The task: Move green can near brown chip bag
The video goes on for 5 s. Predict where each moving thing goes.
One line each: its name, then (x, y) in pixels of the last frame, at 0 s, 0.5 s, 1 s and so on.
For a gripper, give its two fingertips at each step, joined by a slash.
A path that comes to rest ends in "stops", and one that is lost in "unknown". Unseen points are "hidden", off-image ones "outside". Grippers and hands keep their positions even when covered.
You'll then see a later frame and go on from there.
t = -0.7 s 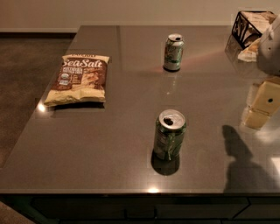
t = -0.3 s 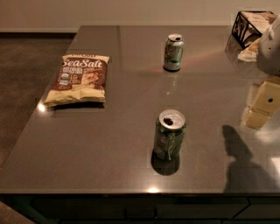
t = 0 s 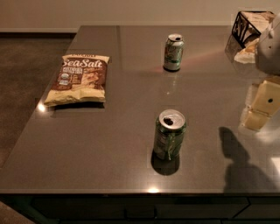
dark green can: (169, 135) (169, 135) (169, 135) (169, 135) (169, 135) (169, 134) (162, 122) (150, 108) (133, 99) (118, 94) (109, 98)
robot gripper: (245, 131)/(235, 59) (225, 151)/(215, 73) (204, 157)/(198, 83) (184, 157)/(182, 90) (163, 157)/(165, 97) (159, 142)/(159, 110) (152, 126)/(152, 100) (138, 109)/(141, 86) (120, 98)/(125, 77) (103, 93)/(111, 73) (94, 97)/(102, 77)

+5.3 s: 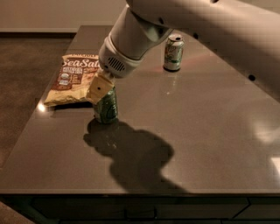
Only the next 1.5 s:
dark green can: (105, 101) (98, 100) (93, 100) (92, 98)
robot gripper: (90, 101)/(98, 80) (82, 100)/(91, 79) (76, 99)/(85, 79) (74, 98)/(84, 77)

